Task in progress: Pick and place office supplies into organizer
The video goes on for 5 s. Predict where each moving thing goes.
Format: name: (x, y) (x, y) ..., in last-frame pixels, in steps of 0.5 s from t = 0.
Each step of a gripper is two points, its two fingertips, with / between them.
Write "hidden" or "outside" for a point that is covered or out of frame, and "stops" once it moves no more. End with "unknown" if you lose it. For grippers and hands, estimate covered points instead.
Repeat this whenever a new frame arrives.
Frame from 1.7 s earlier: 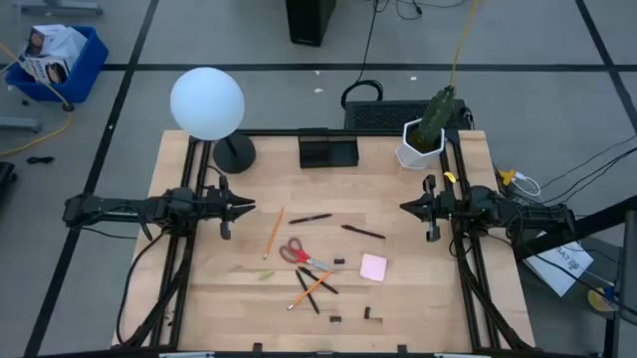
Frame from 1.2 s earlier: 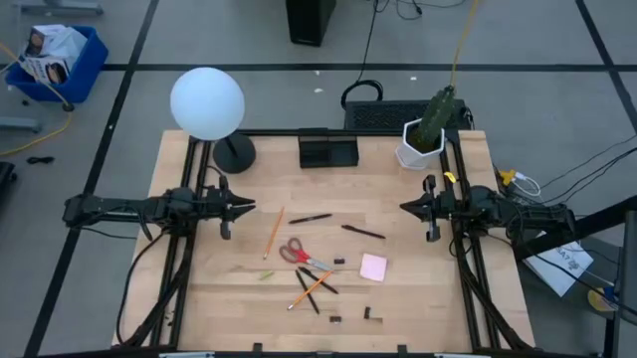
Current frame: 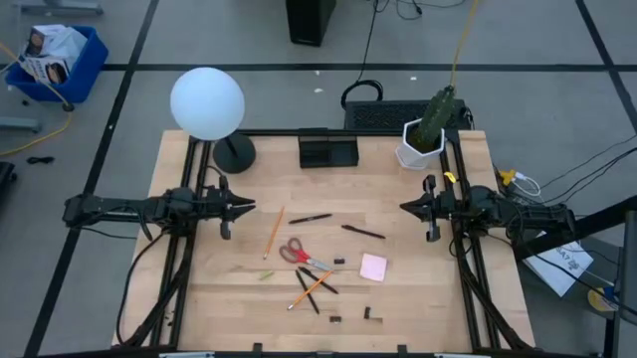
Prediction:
robot's left gripper: (256, 203)/(256, 207) (255, 201)/(255, 205) (242, 179)/(242, 182) (242, 169)/(242, 171) (245, 172)/(246, 174) (247, 175)/(248, 177) (248, 175)/(249, 178) (248, 175)/(249, 178) (248, 175)/(249, 178) (248, 176)/(249, 179) (249, 191)/(249, 195)
robot's right gripper: (399, 208)/(399, 208) (404, 203)/(404, 203) (410, 195)/(410, 195) (385, 215)/(385, 215) (351, 233)/(351, 233) (365, 235)/(365, 228) (373, 233)/(374, 227) (374, 239)/(375, 234) (376, 239)/(376, 234) (376, 235)/(377, 234) (362, 231)/(362, 229)

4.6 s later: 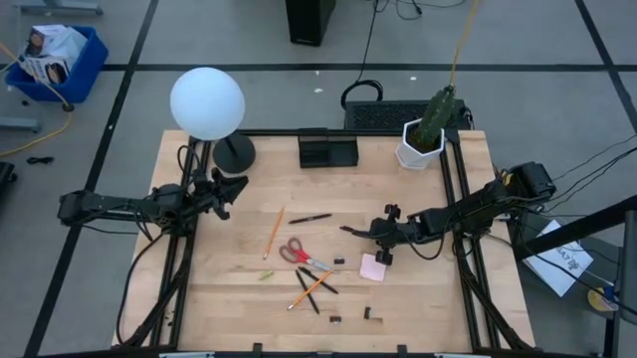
black pen: (361, 233) (349, 225) (337, 215) (330, 206) (330, 204) stops
robot's left gripper: (249, 180)/(250, 183) (250, 191)/(250, 195) (258, 195)/(257, 199) (289, 198)/(289, 203) (304, 195)/(305, 199) (315, 201)/(315, 210) (313, 186)/(316, 198) (315, 190)/(317, 201) (326, 193)/(328, 203) (327, 196)/(327, 199) (327, 195)/(327, 197)
robot's right gripper: (375, 234)/(375, 233) (359, 229)/(360, 228) (342, 217)/(342, 216) (337, 206)/(338, 205) (337, 207)/(337, 206) (337, 207)/(337, 205) (337, 207)/(337, 205) (337, 204)/(337, 203) (337, 205)/(337, 203) (337, 206)/(337, 204) (336, 213)/(337, 204)

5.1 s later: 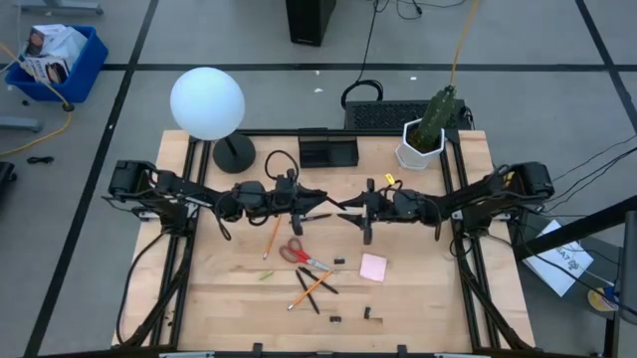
black pen: (329, 200) (317, 169) (317, 147) stops
robot's left gripper: (327, 194)/(327, 196) (316, 165)/(317, 166) (317, 138)/(318, 140) (315, 124)/(318, 125) (310, 119)/(313, 120) (310, 120)/(314, 123) (316, 131)/(319, 134) (323, 158)/(326, 161) (325, 188)/(327, 193) (317, 186)/(320, 191) (313, 185)/(316, 190)
robot's right gripper: (338, 214)/(339, 204) (354, 224)/(354, 214) (354, 223)/(355, 213) (354, 223)/(355, 213) (354, 223)/(355, 213) (354, 223)/(355, 213) (354, 223)/(355, 214) (355, 229)/(356, 220) (350, 257)/(348, 247) (342, 261)/(341, 251) (336, 267)/(334, 257)

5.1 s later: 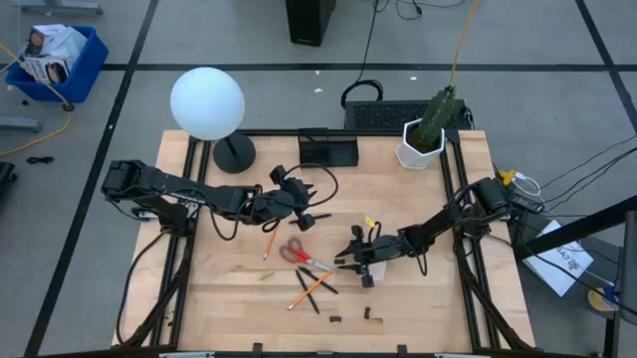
small black binder clip: (339, 262) (339, 262) (332, 230) (320, 191) (317, 165) (315, 157) (311, 159) stops
robot's left gripper: (313, 185)/(316, 190) (312, 186)/(315, 191) (309, 192)/(312, 197) (304, 204)/(306, 210) (301, 206)/(304, 212) (301, 206)/(304, 212) (302, 208)/(305, 214) (302, 209)/(305, 215) (303, 211)/(305, 217) stops
robot's right gripper: (336, 266)/(334, 257) (335, 261)/(335, 260) (329, 230)/(329, 229) (318, 184)/(318, 184) (315, 159)/(316, 159) (313, 148)/(313, 148) (314, 147)/(315, 145) (312, 152)/(313, 150) (314, 186)/(314, 185) (325, 221)/(325, 220) (340, 252)/(340, 252)

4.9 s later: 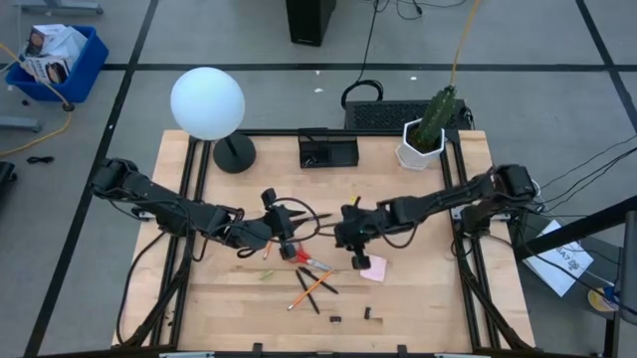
pink sticky note pad: (373, 267) (373, 267) hidden (373, 267) (372, 266) (372, 253) (372, 240) (372, 241) (373, 242) (373, 240) (374, 236)
robot's right gripper: (336, 247)/(336, 247) (359, 257)/(359, 257) (365, 275)/(365, 273) (367, 287)/(367, 275) (366, 283)/(365, 272) (364, 270)/(363, 260) (360, 261)/(359, 250) (359, 259)/(360, 248) (360, 253)/(362, 243) (365, 248)/(367, 239) (368, 243)/(368, 242)

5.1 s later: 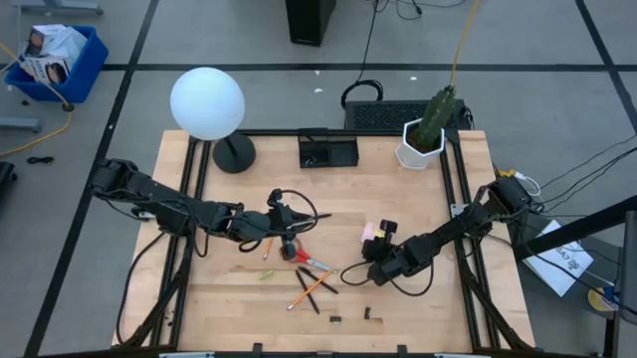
pink sticky note pad: (374, 236) (372, 230) (366, 233) (366, 233) (366, 233) (366, 233) (365, 232) (361, 230) (359, 235) stops
robot's left gripper: (311, 217)/(313, 223) (311, 217)/(313, 223) (311, 217)/(313, 223) (311, 217)/(313, 223) (311, 217)/(313, 223) (311, 217)/(313, 223) (311, 217)/(313, 223) (311, 216)/(313, 222) (316, 216)/(317, 222) (324, 220)/(325, 225) (339, 229)/(339, 233)
robot's right gripper: (368, 241)/(368, 241) (363, 237)/(363, 237) (360, 232)/(360, 232) (363, 248)/(364, 243) (370, 251)/(372, 237) (376, 242)/(378, 231) (377, 239)/(378, 236) (367, 240)/(367, 240) (359, 248)/(359, 246) (364, 239)/(366, 232) (372, 231)/(376, 225)

